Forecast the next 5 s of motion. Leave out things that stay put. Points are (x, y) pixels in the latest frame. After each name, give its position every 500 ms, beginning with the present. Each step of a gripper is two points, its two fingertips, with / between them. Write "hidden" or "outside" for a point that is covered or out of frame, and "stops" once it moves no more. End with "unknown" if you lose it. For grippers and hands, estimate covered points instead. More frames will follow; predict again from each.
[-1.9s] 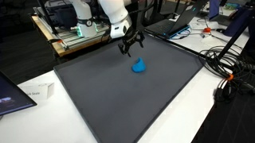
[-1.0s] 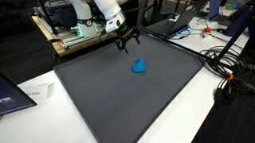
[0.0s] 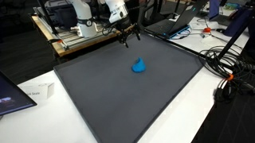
gripper: (128, 47)/(139, 40) (130, 44)/(141, 38) (132, 38)/(143, 34) (132, 38)/(144, 33) (130, 41)/(141, 37) (128, 44)/(138, 41) (131, 43)/(140, 39) (137, 33)/(147, 32) (141, 36)/(150, 33) (141, 40)/(149, 37) (132, 49)/(141, 46)

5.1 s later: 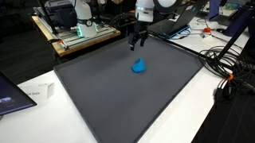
gripper: (132, 50)/(141, 47) (133, 54)/(142, 49) (136, 57)/(147, 51) (137, 62)/(147, 56) (136, 66)/(146, 61) (136, 68)/(142, 65) (138, 68)/(140, 67) (135, 68)/(140, 66) (131, 60)/(142, 57) (131, 49)/(143, 47) (135, 41)/(148, 40)

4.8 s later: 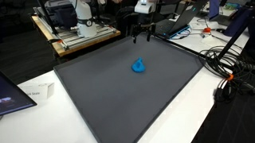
gripper: (135, 43)/(147, 42) (134, 39)/(148, 39) (135, 37)/(149, 38) (135, 37)/(150, 39) (137, 38)/(150, 41) (136, 41)/(148, 45) (136, 43)/(146, 47) (139, 41)/(148, 44) (139, 41)/(149, 43) (139, 42)/(148, 44) (140, 40)/(150, 41)

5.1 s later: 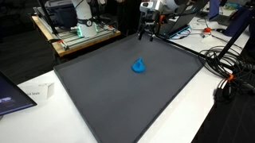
gripper: (140, 40)/(150, 41) (138, 37)/(151, 39) (134, 38)/(148, 41) (133, 37)/(148, 41) (134, 38)/(149, 41) (136, 37)/(151, 38) (136, 38)/(151, 39) (133, 43)/(147, 42) (133, 48)/(146, 45) (133, 54)/(144, 49) (133, 57)/(144, 49)

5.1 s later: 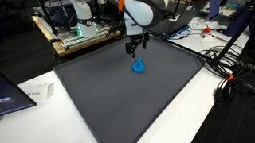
gripper: (133, 57)/(143, 50) (133, 59)/(143, 51) (132, 62)/(142, 52) (132, 63)/(142, 54) (131, 65)/(142, 56) (125, 64)/(137, 55) (117, 54)/(130, 47) (116, 44)/(129, 40) (124, 40)/(136, 35) (125, 39)/(137, 34) (131, 39)/(142, 34)

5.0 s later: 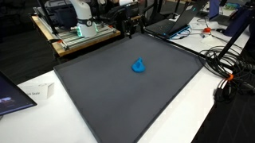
gripper: (131, 39)/(142, 34) (136, 43)/(146, 38) (137, 50)/(147, 45) (137, 55)/(147, 50) (136, 58)/(146, 53) (136, 59)/(145, 56) (137, 59)/(143, 57) (138, 59)/(142, 57) stops

